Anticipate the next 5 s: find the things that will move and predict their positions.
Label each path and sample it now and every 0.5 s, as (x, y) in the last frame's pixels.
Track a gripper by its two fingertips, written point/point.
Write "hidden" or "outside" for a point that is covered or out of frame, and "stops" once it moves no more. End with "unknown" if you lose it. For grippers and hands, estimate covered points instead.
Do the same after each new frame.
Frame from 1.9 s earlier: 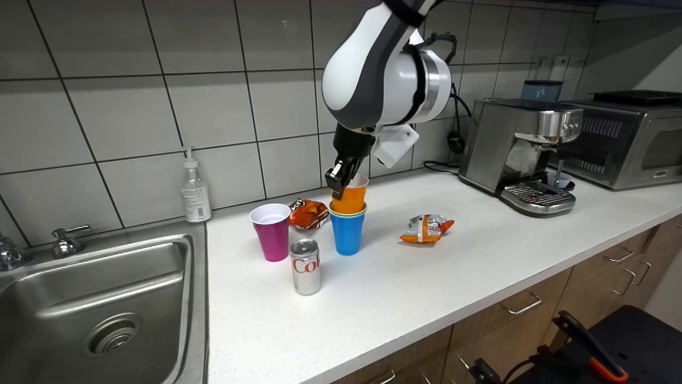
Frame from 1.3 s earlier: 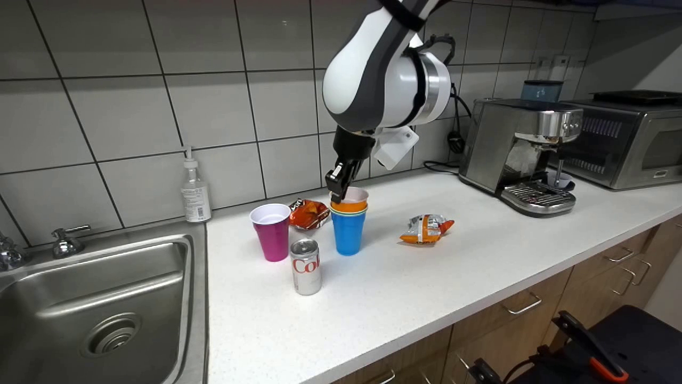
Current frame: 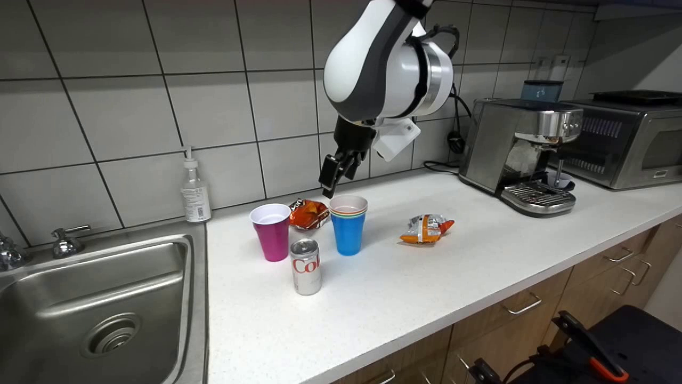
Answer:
gripper: (347, 178)/(329, 196) (347, 178)/(329, 196) (347, 178)/(329, 196) (347, 178)/(329, 196) (346, 176)/(327, 195) (338, 172)/(316, 189) (324, 175)/(301, 192) (314, 179)/(291, 197) (302, 185)/(278, 203) (297, 194)/(273, 213) (294, 198)/(269, 217)

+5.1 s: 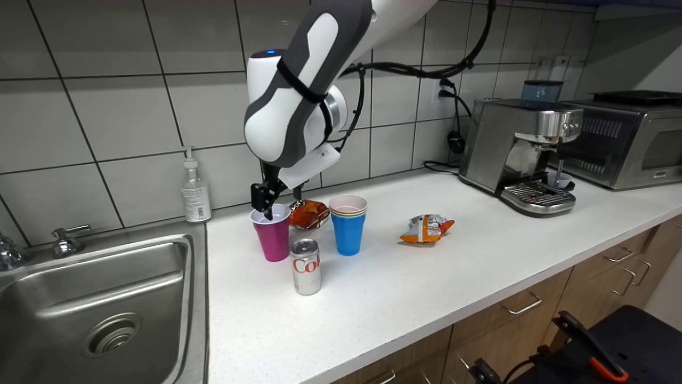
purple plastic cup: (272, 231) (272, 231) (272, 231) (271, 231) (272, 227) (278, 216) (279, 201) (272, 193) (275, 186) (284, 181) (293, 175)
gripper: (295, 199)/(271, 218) (295, 203)/(275, 219) (289, 211)/(283, 215) (282, 212)/(281, 213) (282, 209)/(281, 210) (289, 199)/(288, 200) (293, 186)/(292, 186) (286, 177)/(285, 178) (289, 170)/(288, 171) (298, 166)/(297, 166) (308, 158)/(307, 159)

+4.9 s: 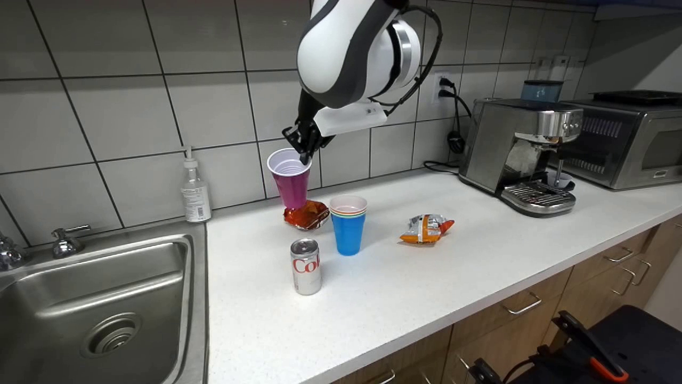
purple plastic cup: (290, 177) (301, 171) (312, 164) (329, 163) (335, 166) (341, 169) (346, 172) (351, 176) (354, 179) (353, 184) (352, 189)
gripper: (305, 161)/(304, 162) (317, 153)/(315, 153) (327, 149)/(325, 149) (344, 149)/(342, 150) (350, 149)/(349, 149) (359, 153)/(357, 153) (363, 157)/(361, 158) (368, 161)/(366, 161) (371, 164)/(369, 165) (370, 169)/(369, 169) (368, 175)/(366, 175)

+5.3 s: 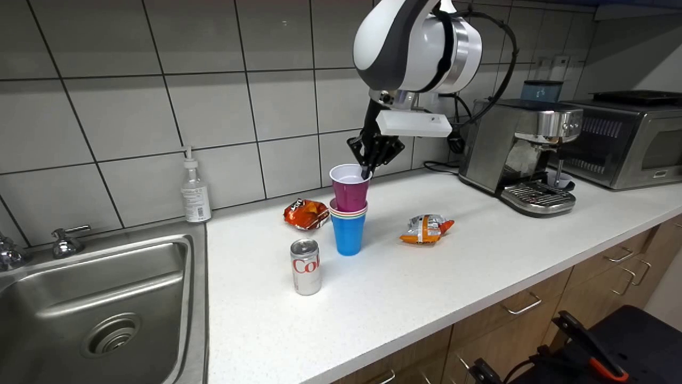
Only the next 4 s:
purple plastic cup: (351, 192) (348, 203) (348, 211) (348, 218) stops
gripper: (367, 178)/(365, 178) (367, 180)/(364, 180) (375, 178)/(354, 180) (382, 174)/(350, 179) (385, 169)/(355, 178) (391, 168)/(361, 177) (400, 170)/(369, 179) (417, 170)/(384, 179) (442, 167)/(409, 176)

